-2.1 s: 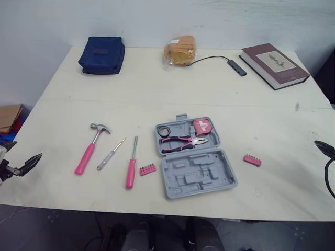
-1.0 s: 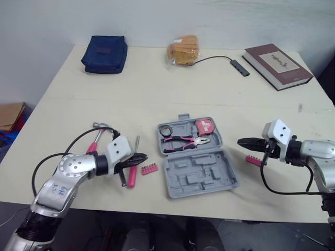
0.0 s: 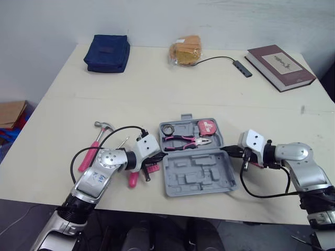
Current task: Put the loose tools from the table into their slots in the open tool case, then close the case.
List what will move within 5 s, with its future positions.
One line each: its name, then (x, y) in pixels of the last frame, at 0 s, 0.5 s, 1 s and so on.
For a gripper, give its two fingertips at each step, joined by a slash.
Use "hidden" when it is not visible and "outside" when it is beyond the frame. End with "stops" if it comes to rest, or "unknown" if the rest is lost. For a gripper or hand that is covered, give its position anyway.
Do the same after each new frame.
grey tool case: (196, 157) (195, 160) (194, 163) (192, 165) (189, 164) (190, 165) (192, 165) (195, 165) (195, 166) (193, 165) (192, 164)
clear tester screwdriver: (114, 153) (114, 153) (114, 153) (112, 154) (109, 155) (109, 155) (113, 153) (120, 147) (151, 148) (186, 168) (183, 163)
pink-handled hammer: (95, 146) (95, 146) (95, 146) (93, 147) (89, 149) (90, 149) (93, 147) stops
left gripper: (166, 154)/(165, 156) (126, 147)/(132, 156) (85, 140)/(99, 155) (58, 138)/(76, 155) (50, 141)/(68, 158) (87, 147)/(104, 161) (105, 151)/(115, 158) (117, 148)/(121, 151) (146, 148)/(148, 152) (178, 167)/(180, 170) (178, 163)/(179, 166)
right gripper: (220, 149)/(221, 151) (251, 143)/(245, 154) (282, 138)/(269, 158) (298, 134)/(281, 159) (292, 134)/(275, 156) (253, 130)/(243, 160) (248, 132)/(239, 164) (255, 135)/(245, 166) (268, 139)/(254, 169) (276, 147)/(260, 176) (275, 146)/(258, 174)

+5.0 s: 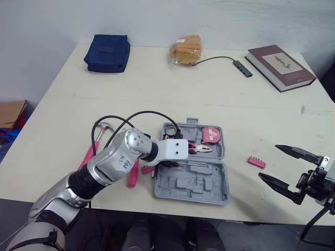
grey tool case: (192, 164) (190, 160) (190, 160) (190, 160) (190, 160) (189, 161) (186, 160) (184, 160) (183, 160) (182, 159) (186, 159)
clear tester screwdriver: (183, 163) (182, 158) (183, 159) (184, 159) (183, 160) (182, 160) (180, 160) (177, 160) (176, 160) (175, 160) (179, 160)
pink-handled hammer: (95, 146) (95, 146) (95, 146) (95, 146) (95, 146) (94, 147) (91, 149) (88, 150) (87, 150) (84, 152) (93, 148)
pink-handled screwdriver: (135, 163) (135, 163) (135, 163) (135, 163) (135, 163) (134, 163) (132, 164) (129, 165) (128, 166) (127, 166) (131, 165)
pink bit holder: (149, 168) (147, 167) (147, 167) (147, 167) (147, 167) (146, 168) (144, 168) (142, 170) (141, 170) (139, 170) (143, 169)
pink bit holder: (256, 162) (256, 162) (256, 162) (256, 162) (255, 162) (253, 162) (251, 161) (249, 160) (247, 159) (246, 158) (251, 160)
left gripper: (178, 163)/(179, 166) (176, 154)/(177, 169) (181, 155)/(181, 165) (186, 156)/(186, 160) (186, 157)/(186, 160) (155, 146)/(159, 157) (65, 140)/(79, 158) (12, 155)/(32, 165) (42, 152)/(63, 159) (73, 154)/(93, 159) (85, 153)/(93, 156)
right gripper: (275, 146)/(258, 174) (272, 145)/(256, 174) (270, 143)/(254, 171) (268, 142)/(252, 169) (268, 142)/(251, 169) (282, 145)/(264, 171) (315, 156)/(295, 179) (320, 161)/(300, 184) (284, 145)/(266, 170) (238, 138)/(229, 171) (237, 139)/(228, 173)

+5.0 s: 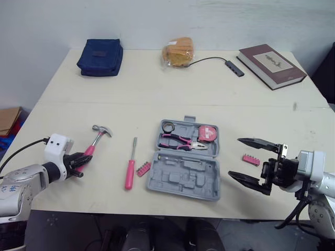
pink-handled hammer: (93, 148) (120, 139) (168, 158) (183, 172) stops
left gripper: (85, 153)/(93, 156) (113, 140)/(117, 147) (158, 153)/(157, 163) (175, 164)/(173, 174) (182, 161)/(180, 170) (189, 159)/(188, 166) (190, 159)/(189, 165) (186, 164)/(184, 167) (186, 166)/(185, 169) (187, 168)/(186, 171) (153, 131)/(155, 148)
right gripper: (237, 139)/(228, 173) (256, 140)/(245, 173) (255, 152)/(246, 184) (251, 159)/(241, 191) (249, 160)/(239, 191) (247, 160)/(236, 192) (245, 160)/(234, 191) (246, 160)/(235, 190) (247, 159)/(235, 189) (249, 157)/(236, 186) (284, 151)/(269, 178)

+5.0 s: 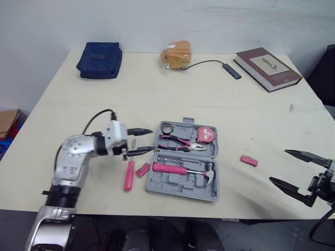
pink-handled screwdriver: (131, 166) (128, 166) (127, 167) (124, 166) (122, 166) (119, 165) (116, 164) (114, 164) stops
pink bit holder: (143, 170) (141, 170) (139, 171) (140, 171) (140, 171) (140, 170) (141, 170) (141, 170) (139, 169) (140, 168) (152, 175)
left gripper: (153, 131)/(155, 148) (49, 145)/(70, 159) (25, 155)/(49, 165) (46, 158)/(70, 168) (68, 160)/(90, 171) (89, 163)/(110, 175) (111, 166)/(131, 178) (130, 168)/(147, 180) (134, 167)/(145, 175) (139, 164)/(142, 173) (151, 171)/(151, 181)
right gripper: (284, 151)/(269, 178) (332, 169)/(308, 189) (334, 173)/(315, 192) (321, 168)/(301, 189) (307, 163)/(288, 185) (292, 158)/(275, 182) (278, 153)/(262, 178) (263, 149)/(248, 176) (252, 149)/(239, 179) (253, 150)/(240, 180) (252, 152)/(240, 181)

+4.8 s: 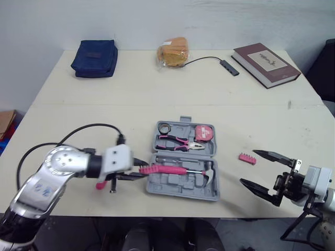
pink-handled screwdriver: (112, 164) (112, 164) (111, 164) (111, 164) (111, 164) (110, 165) (111, 164) (112, 165) (112, 165) (109, 167) (105, 169)
pink bit holder: (149, 169) (156, 180) (159, 177) (159, 176) (160, 175) (158, 175) (159, 174) (159, 175) (160, 176) (158, 177) (155, 178)
pink bit holder: (248, 159) (248, 159) (247, 158) (247, 158) (247, 158) (245, 158) (246, 158) (247, 159) (247, 159) (245, 158) (241, 157)
left gripper: (149, 165)/(148, 176) (155, 177)/(155, 185) (158, 175)/(158, 182) (158, 172)/(158, 181) (157, 167)/(156, 187) (159, 155)/(157, 163) (155, 167)/(154, 170) (158, 172)/(157, 175) (156, 171)/(155, 174) (73, 149)/(89, 160) (28, 155)/(53, 165)
right gripper: (253, 151)/(240, 180) (251, 154)/(240, 183) (252, 155)/(240, 184) (253, 156)/(239, 184) (251, 157)/(238, 186) (250, 155)/(238, 184) (251, 155)/(238, 184) (251, 153)/(238, 182) (261, 153)/(246, 180) (316, 171)/(293, 187) (334, 184)/(320, 199)

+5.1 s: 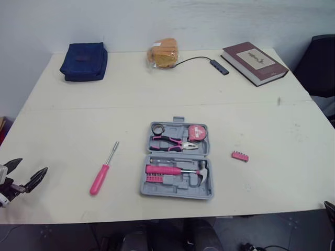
pink bit holder: (240, 156) (242, 157) (243, 157) (242, 157) (241, 156) (228, 160) (206, 167) (189, 174) (183, 178) (181, 179) (179, 178)
left gripper: (23, 158)/(48, 167) (80, 144)/(95, 163) (118, 139)/(126, 167) (127, 150)/(129, 181) (137, 161)/(133, 196) (143, 161)/(139, 196) (147, 154)/(145, 187) (147, 156)/(147, 189) (143, 162)/(144, 195) (141, 165)/(142, 197) (140, 165)/(142, 197)
right gripper: (334, 186)/(325, 202) (286, 163)/(278, 183) (255, 150)/(248, 170) (248, 152)/(244, 167) (242, 153)/(240, 163) (227, 157)/(226, 166) (207, 162)/(206, 172) (190, 168)/(189, 179) (184, 172)/(183, 183) (181, 173)/(180, 186) (179, 171)/(177, 189)

